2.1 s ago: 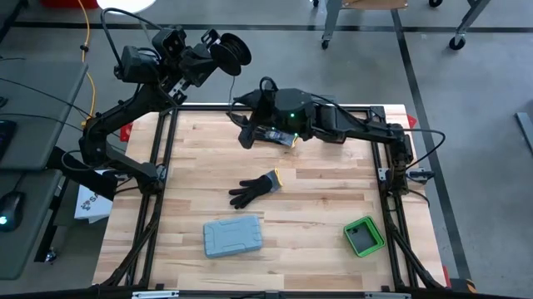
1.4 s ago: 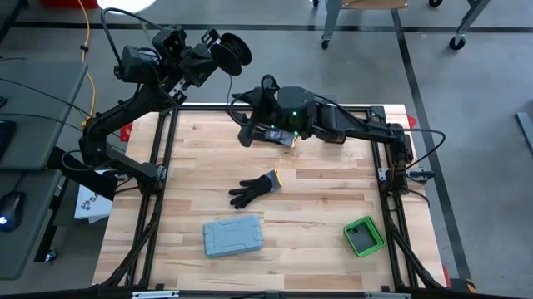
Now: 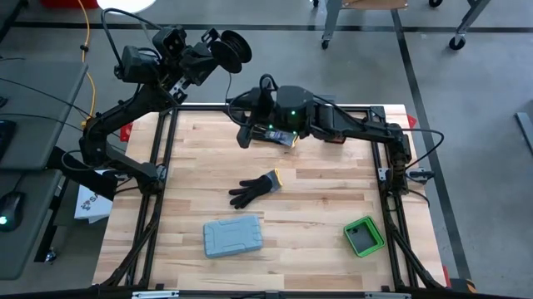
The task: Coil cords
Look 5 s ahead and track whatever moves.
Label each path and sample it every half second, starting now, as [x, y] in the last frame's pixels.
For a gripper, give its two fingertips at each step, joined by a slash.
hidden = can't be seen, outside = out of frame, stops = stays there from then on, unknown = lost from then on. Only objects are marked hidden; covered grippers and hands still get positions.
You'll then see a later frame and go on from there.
black cord spool: [232, 51] [225, 42] [219, 38] [221, 56] [222, 75] [230, 97] [242, 121] [248, 127] [244, 106] [240, 84] [237, 68]
robot's left gripper: [219, 58]/[219, 58] [219, 58]/[219, 58] [207, 43]/[207, 43] [203, 72]/[203, 72] [210, 63]/[210, 63] [214, 96]/[214, 96] [224, 122]/[224, 122] [245, 131]/[245, 131] [251, 116]/[251, 116] [233, 87]/[233, 87] [218, 66]/[218, 66]
robot's right gripper: [222, 108]/[226, 100] [223, 102]/[224, 99] [233, 120]/[233, 120] [253, 118]/[253, 118] [262, 113]/[262, 113] [268, 108]/[268, 108] [266, 101]/[266, 101] [254, 106]/[254, 106] [252, 110]/[252, 110] [243, 115]/[243, 115] [241, 111]/[242, 107]

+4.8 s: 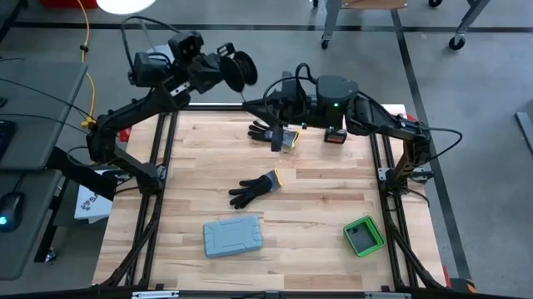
black cord spool: [238, 71] [234, 64] [233, 59] [233, 58] [232, 57] [217, 47] [215, 47] [216, 89] [240, 121] [246, 110] [248, 88]
robot's left gripper: [223, 72]/[223, 72] [220, 67]/[220, 67] [220, 64]/[220, 64] [221, 64]/[221, 64] [220, 63]/[220, 63] [208, 56]/[208, 56] [202, 49]/[202, 49] [204, 86]/[204, 86] [228, 119]/[228, 119] [244, 121]/[244, 121] [241, 91]/[241, 92]
robot's right gripper: [243, 108]/[243, 108] [235, 110]/[240, 100] [232, 105]/[239, 93] [229, 104]/[236, 93] [227, 108]/[233, 98] [231, 107]/[231, 107] [256, 118]/[256, 118] [271, 103]/[271, 103] [268, 89]/[268, 89] [247, 104]/[247, 104] [240, 113]/[240, 113]

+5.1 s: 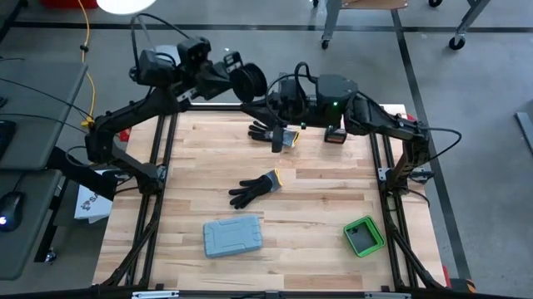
black cord spool: [248, 83] [244, 79] [240, 75] [236, 71] [236, 83] [236, 86] [237, 86] [238, 86] [235, 78] [231, 70] [236, 93]
robot's left gripper: [235, 85]/[235, 85] [223, 75]/[223, 75] [222, 75]/[222, 75] [222, 75]/[222, 75] [223, 86]/[223, 86] [223, 88]/[223, 88] [224, 87]/[224, 87] [225, 88]/[225, 88] [225, 87]/[225, 87] [216, 62]/[216, 62] [230, 75]/[230, 75]
robot's right gripper: [240, 111]/[240, 111] [241, 110]/[241, 109] [242, 101]/[246, 92] [232, 99]/[237, 88] [221, 104]/[226, 92] [220, 106]/[225, 94] [219, 107]/[223, 97] [220, 106]/[222, 99] [220, 103]/[221, 101] [231, 119]/[231, 119] [258, 121]/[258, 121]

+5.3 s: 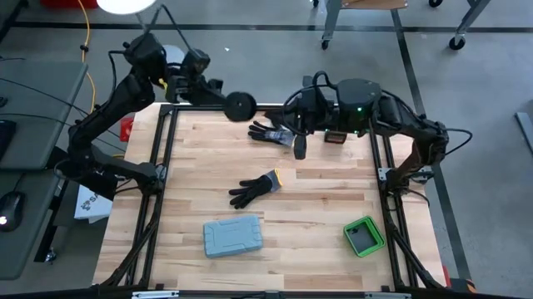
black cord spool: [240, 106] [256, 129] [262, 121] [261, 103] [253, 86] [239, 73] [231, 71] [223, 86] [233, 98] [235, 99] [251, 99]
robot's left gripper: [229, 101]/[229, 101] [243, 128]/[243, 128] [249, 125]/[249, 125] [250, 105]/[250, 105] [242, 99]/[242, 100] [229, 78]/[228, 78] [225, 82]/[225, 82] [213, 96]/[213, 96] [225, 105]/[225, 105] [226, 109]/[226, 109] [223, 101]/[221, 105]
robot's right gripper: [265, 115]/[265, 115] [258, 110]/[258, 110] [249, 118]/[249, 118] [248, 110]/[248, 110] [245, 111]/[246, 107] [248, 111]/[250, 103] [252, 97]/[255, 89] [251, 90]/[254, 81] [249, 100]/[251, 92] [245, 100]/[245, 99] [262, 96]/[262, 96]

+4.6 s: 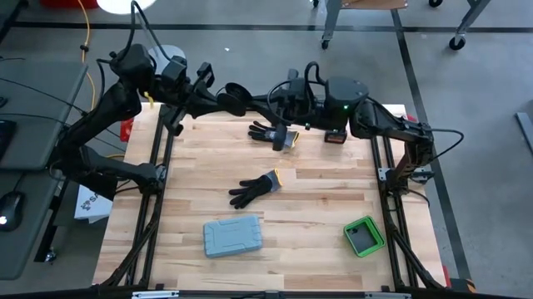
black cord spool: [235, 99] [255, 99] [272, 146] [276, 154] [267, 158] [256, 159] [257, 160] [262, 163] stops
robot's left gripper: [225, 107]/[225, 107] [221, 105]/[219, 109] [213, 136]/[213, 138] [222, 156]/[222, 157] [226, 158]/[227, 159] [228, 161]/[228, 162] [228, 165]/[228, 166] [228, 165]/[228, 166] [228, 165]/[229, 166] [220, 177]/[220, 177] [222, 167]/[222, 167]
robot's right gripper: [246, 99]/[246, 99] [265, 99]/[265, 99] [275, 146]/[275, 146] [273, 155]/[273, 155] [276, 160]/[276, 160] [260, 162]/[260, 162] [263, 166]/[264, 166] [274, 167]/[278, 167] [291, 156]/[295, 155] [322, 160]/[322, 160] [320, 155]/[320, 155]

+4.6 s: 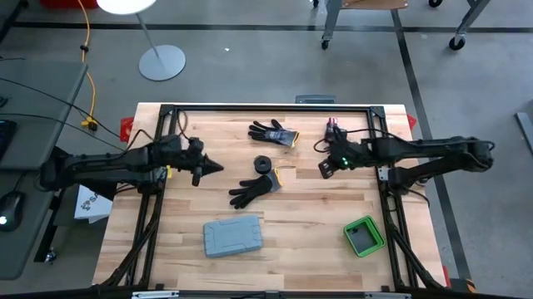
robot's left gripper: [223, 170]/[223, 170] [221, 171]/[221, 171] [220, 177]/[220, 177] [222, 161]/[222, 161] [223, 161]/[223, 161] [223, 162]/[223, 162] [223, 163]/[223, 163] [223, 163]/[223, 163] [221, 163]/[221, 163] [211, 164]/[211, 165] [211, 164]/[211, 164]
robot's right gripper: [324, 161]/[324, 161] [319, 154]/[319, 154] [296, 160]/[296, 160] [296, 156]/[296, 156] [317, 154]/[317, 154] [327, 166]/[327, 166] [336, 152]/[336, 152] stops

